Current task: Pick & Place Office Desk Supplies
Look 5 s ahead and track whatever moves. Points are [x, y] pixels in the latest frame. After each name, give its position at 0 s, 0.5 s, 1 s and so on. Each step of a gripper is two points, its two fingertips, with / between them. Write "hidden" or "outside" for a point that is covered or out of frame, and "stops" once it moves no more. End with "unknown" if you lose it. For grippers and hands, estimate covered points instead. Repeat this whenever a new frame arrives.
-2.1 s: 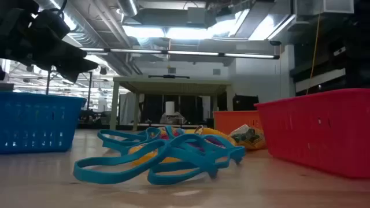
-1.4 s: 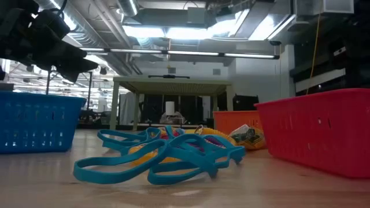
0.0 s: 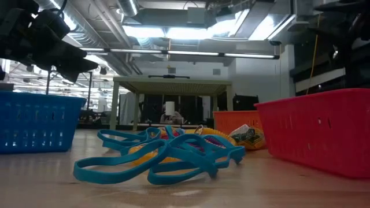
robot's left gripper: [97, 70]/[87, 60] [104, 70]/[101, 64] [105, 40]/[104, 25] [104, 35]/[101, 17] [105, 38]/[103, 20] [106, 37]/[103, 17] outside [147, 25]/[145, 6] [179, 76]/[180, 65] [176, 64]/[179, 42] [112, 98]/[126, 75]
robot's right gripper: [312, 11]/[306, 29] [304, 28]/[302, 45] [296, 6]/[294, 22] outside outside outside outside outside outside outside outside

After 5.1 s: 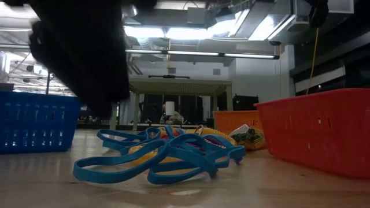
blue rubber band: [121, 162] [120, 163] [119, 162] [127, 161] [126, 110] [96, 48] [66, 84] [60, 98] [62, 101] [58, 93] [54, 88]
robot's left gripper: [114, 121]/[132, 106] [108, 170]/[128, 175] [96, 186]/[104, 194] [114, 188]/[115, 189] [144, 101]/[144, 101] [75, 38]/[75, 38] [57, 86]/[57, 86] [54, 109]/[54, 109] [59, 109]/[59, 109] [50, 107]/[50, 107] [51, 92]/[51, 92]

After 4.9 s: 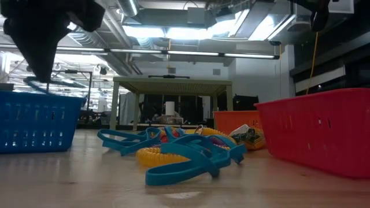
blue rubber band: [55, 86] [51, 97] hidden hidden hidden hidden hidden hidden hidden hidden hidden
blue rubber band: [123, 139] [123, 139] [123, 139] [123, 139] [125, 139] [126, 139] [123, 140] [136, 98] [103, 48] [44, 60] hidden
robot's left gripper: [52, 85]/[52, 85] [54, 93]/[58, 91] [115, 57]/[128, 40] [159, 104]/[164, 98] [150, 119]/[150, 117] [147, 146]/[147, 146] [138, 150]/[138, 151] [173, 90]/[173, 90] [114, 24]/[114, 24] [55, 74]/[56, 73] [59, 75]/[68, 66]

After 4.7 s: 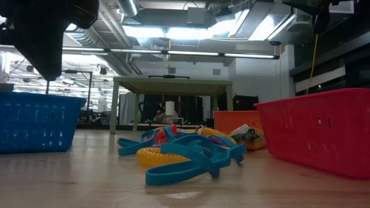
blue rubber band: [141, 140] [141, 140] [141, 140] [141, 140] [141, 140] [143, 140] [130, 109] [107, 56] [32, 67] hidden hidden
robot's left gripper: [48, 79]/[52, 75] [125, 33]/[135, 16] [145, 71]/[143, 61] [139, 121]/[128, 118] [128, 147]/[115, 148] [126, 150]/[122, 151] [130, 115]/[130, 115] [82, 48]/[82, 48] outside outside [114, 50]/[111, 35]
robot's right gripper: outside/[282, 2] outside/[282, 6] outside/[282, 7] outside/[282, 6] outside/[282, 6] outside/[282, 7] stops

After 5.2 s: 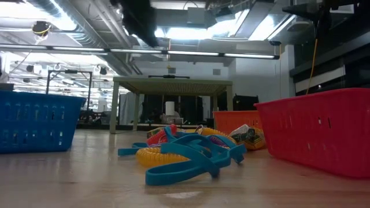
blue rubber band: [139, 150] [139, 150] [139, 150] [139, 150] [138, 148] [151, 38] [90, 33] [34, 81] hidden hidden hidden
robot's left gripper: [156, 43]/[154, 28] [155, 108]/[144, 102] [147, 139]/[129, 138] [141, 159]/[125, 162] [118, 152]/[118, 152] [160, 9]/[160, 9] [72, 21]/[72, 21] [21, 87]/[21, 87] [24, 103]/[22, 99] [117, 49]/[124, 32] [218, 26]/[224, 3]
robot's right gripper: outside/[282, 10] outside/[282, 12] outside/[282, 12] outside/[282, 13] outside/[282, 14] [281, 2]/[282, 17] [281, 2]/[282, 17] [281, 2]/[282, 17] [281, 2]/[282, 17] [281, 6]/[283, 20] [281, 3]/[282, 17]

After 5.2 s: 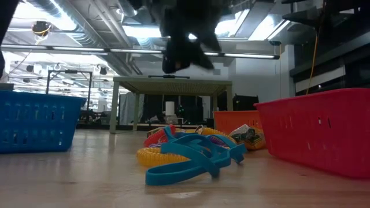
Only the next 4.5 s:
blue rubber band: [191, 139] [191, 139] [191, 139] [191, 139] [187, 138] [195, 110] [201, 78] [185, 101] [170, 123] [169, 124]
red coil keychain: [160, 136] [160, 136] [160, 136] [160, 136] [149, 142] stops
red coil keychain: hidden hidden hidden hidden hidden hidden [206, 98] [192, 117] [178, 130] [177, 129]
robot's left gripper: [216, 64]/[222, 47] [196, 108]/[190, 104] [202, 123]/[194, 122] [194, 135]/[186, 134] [182, 152]/[176, 152] [186, 131]/[186, 131] [211, 75]/[211, 74] [181, 121]/[181, 121] [169, 138]/[168, 137] [168, 138]/[167, 137]

